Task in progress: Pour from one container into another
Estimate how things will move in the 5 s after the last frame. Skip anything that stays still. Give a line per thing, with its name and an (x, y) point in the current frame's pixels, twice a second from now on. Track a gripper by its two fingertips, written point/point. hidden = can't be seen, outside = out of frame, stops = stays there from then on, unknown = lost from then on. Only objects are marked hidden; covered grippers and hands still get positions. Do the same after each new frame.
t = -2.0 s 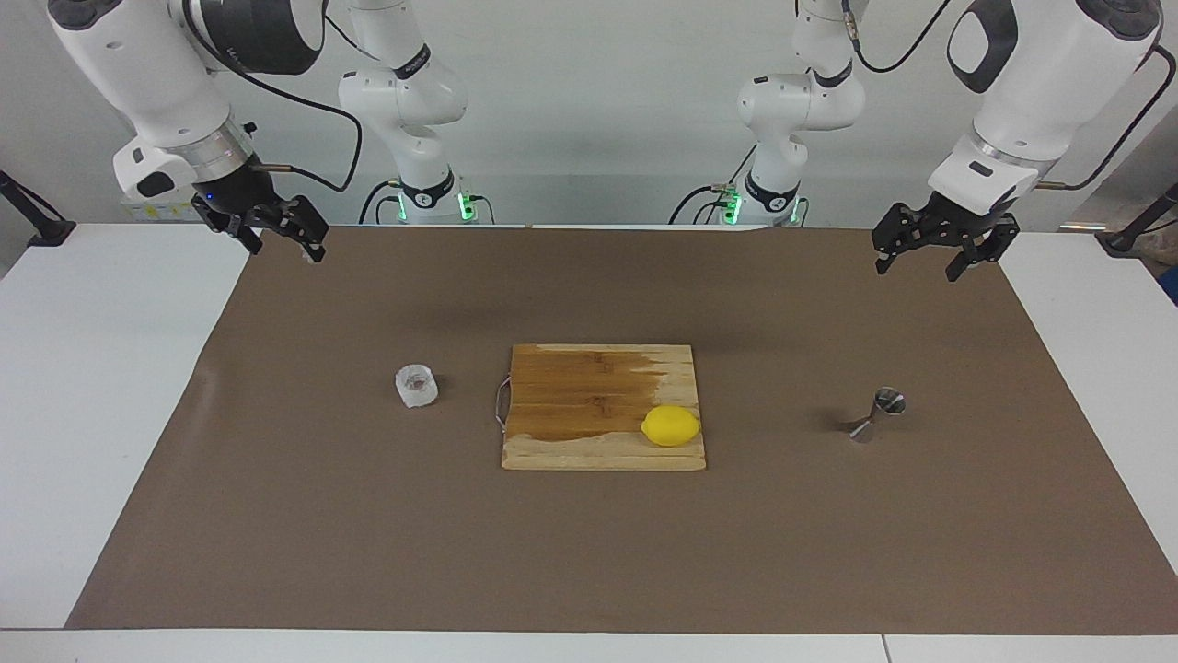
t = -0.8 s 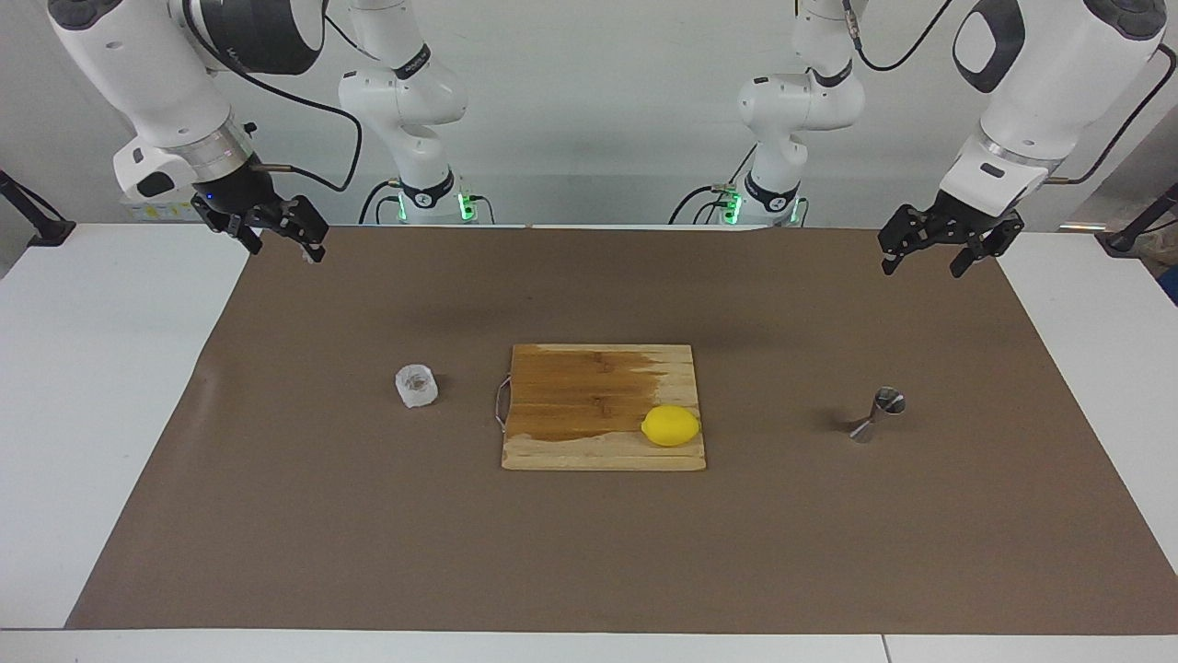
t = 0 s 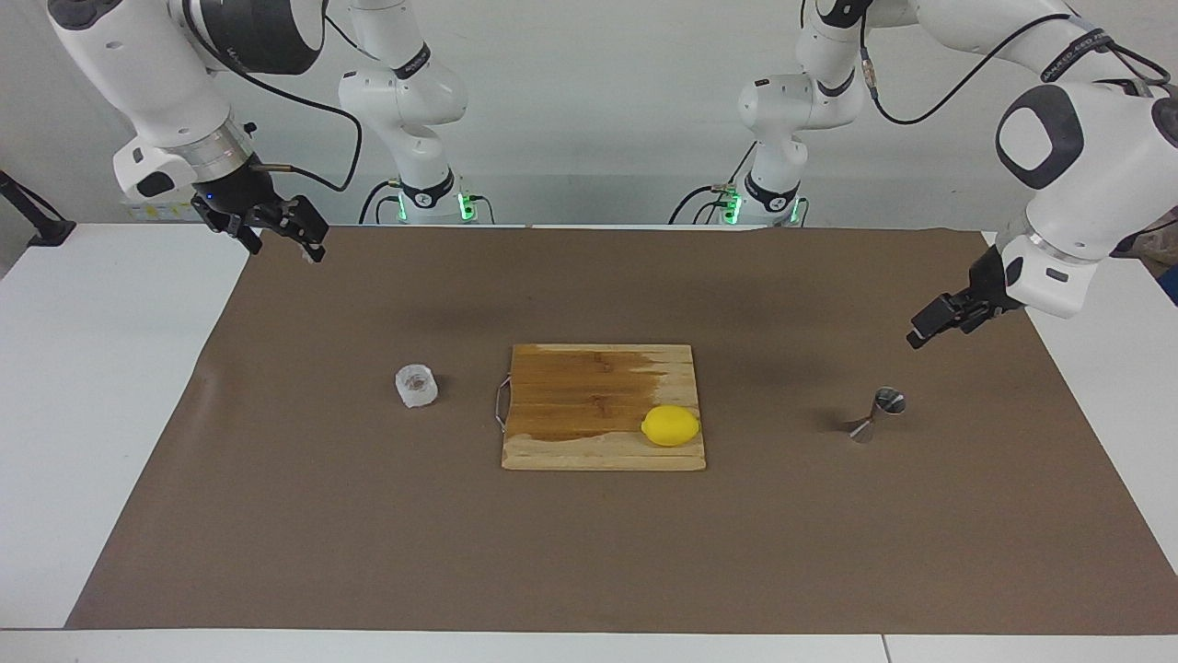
metal jigger: (876, 414) (876, 414) (876, 414) (876, 414) (876, 414) (876, 414) (876, 414) (872, 415) (833, 406) (728, 395) (645, 384)
robot's left gripper: (918, 344)/(963, 329) (942, 389)/(958, 355) (960, 436)/(946, 387) (947, 454)/(921, 403) (910, 451)/(883, 403) (895, 441)/(868, 393) (883, 439)/(863, 406) (879, 428)/(872, 417) (839, 425)/(832, 414) (735, 414)/(729, 403) (632, 391)/(625, 381)

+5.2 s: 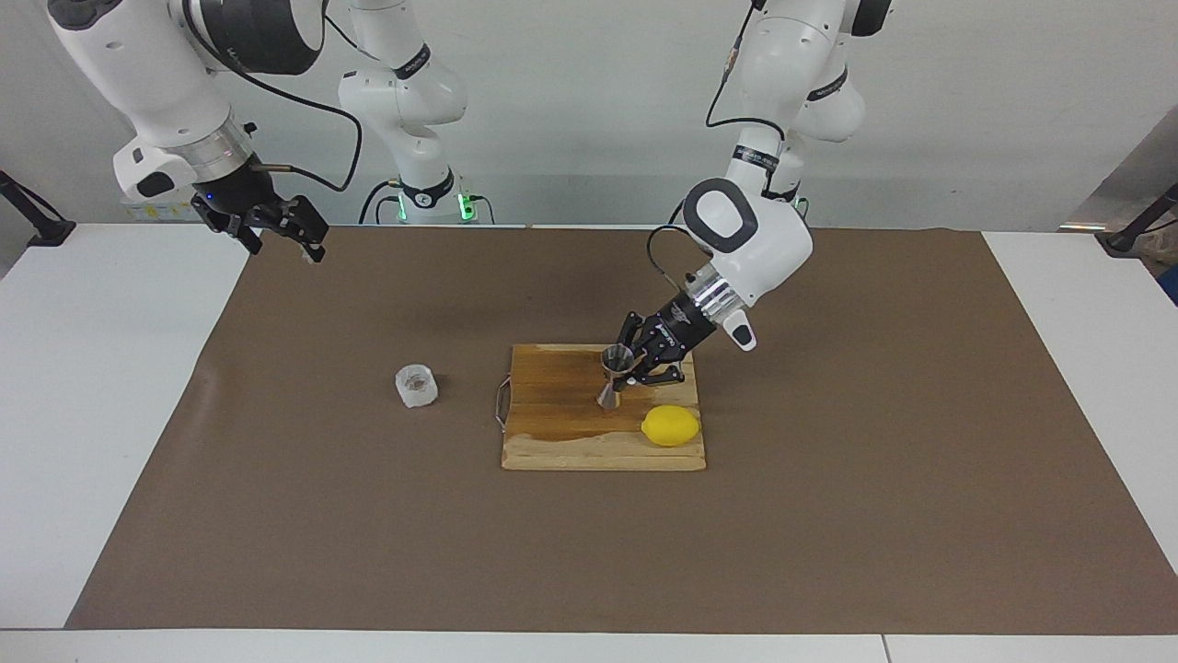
robot's left gripper: (616, 390)/(609, 379) (602, 400)/(595, 390) (594, 397)/(587, 387) (616, 407)/(588, 368) (617, 381)/(589, 345) (612, 364)/(592, 332) (638, 375)/(637, 351) (702, 380)/(724, 362) (820, 357)/(857, 348) (909, 317)/(962, 316) (942, 265)/(1006, 266)
robot's right gripper: (259, 249)/(318, 256) (259, 249)/(318, 256) (259, 249)/(318, 256) (259, 249)/(318, 256) (259, 249)/(318, 256) (271, 239)/(331, 243) (266, 258)/(326, 234) (268, 305)/(311, 262) (318, 366)/(346, 319) (366, 388)/(387, 343) (407, 408)/(421, 365)

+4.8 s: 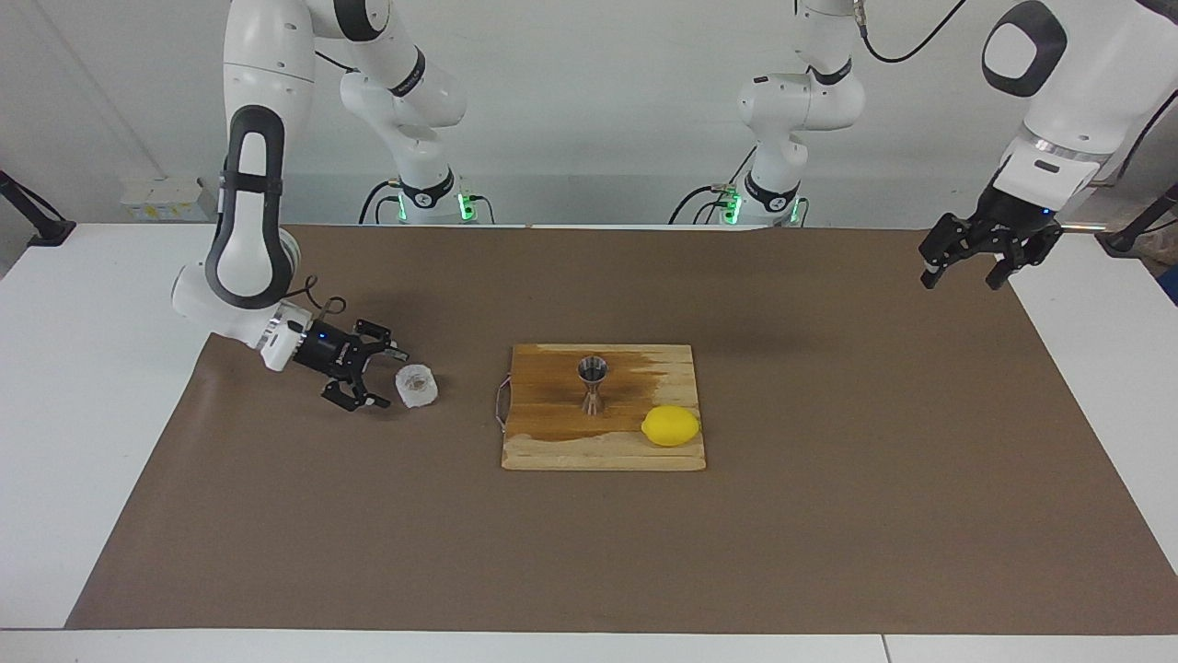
small clear cup: (416, 385) (416, 385) (421, 390) (470, 372) (523, 353) (554, 347) (566, 348) stops
robot's left gripper: (931, 284)/(992, 285) (938, 261)/(1004, 265) (931, 259)/(997, 263) (923, 253)/(989, 258) stops
robot's right gripper: (389, 403)/(407, 360) (420, 412)/(432, 370) (432, 412)/(438, 390) (473, 401)/(480, 378) (525, 379)/(532, 354) (558, 366)/(564, 344) stops

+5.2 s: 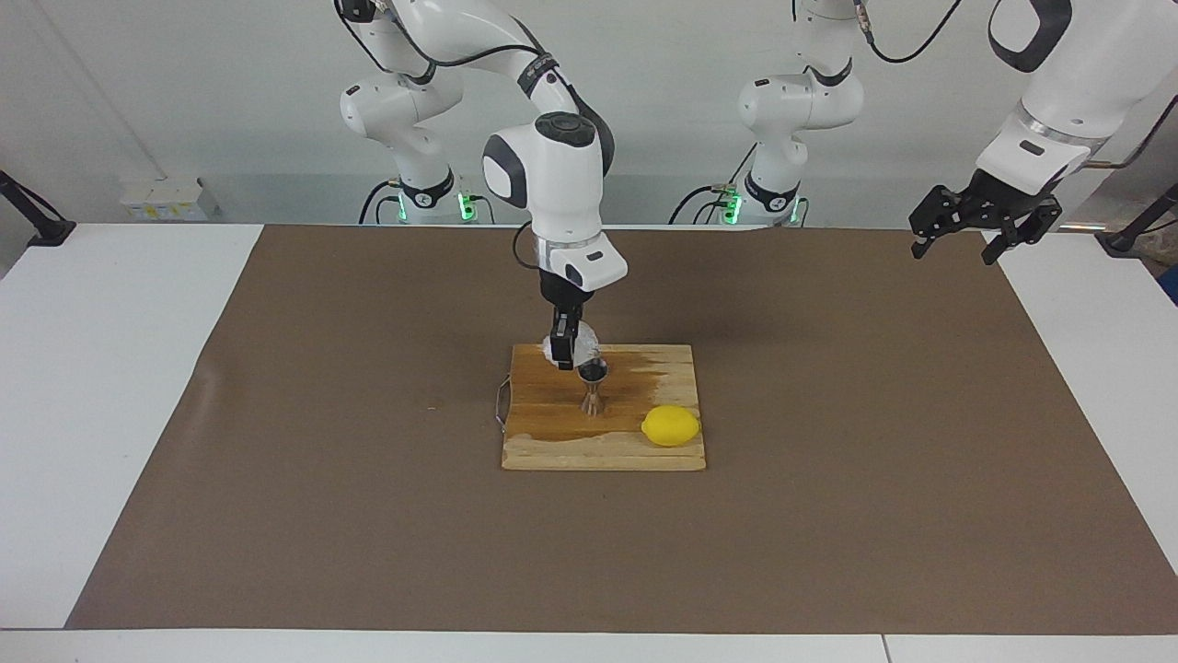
small clear cup: (572, 344) (558, 344) (496, 361) (430, 368) (414, 378) (415, 392) stops
robot's right gripper: (567, 369)/(572, 349) (549, 371)/(556, 350) (501, 388)/(509, 364) (421, 393)/(430, 371) (423, 398)/(433, 378) (423, 412)/(435, 387) (413, 401)/(431, 360) (391, 383)/(416, 340) (381, 373)/(422, 337) (369, 320)/(423, 303) (303, 235)/(367, 234)

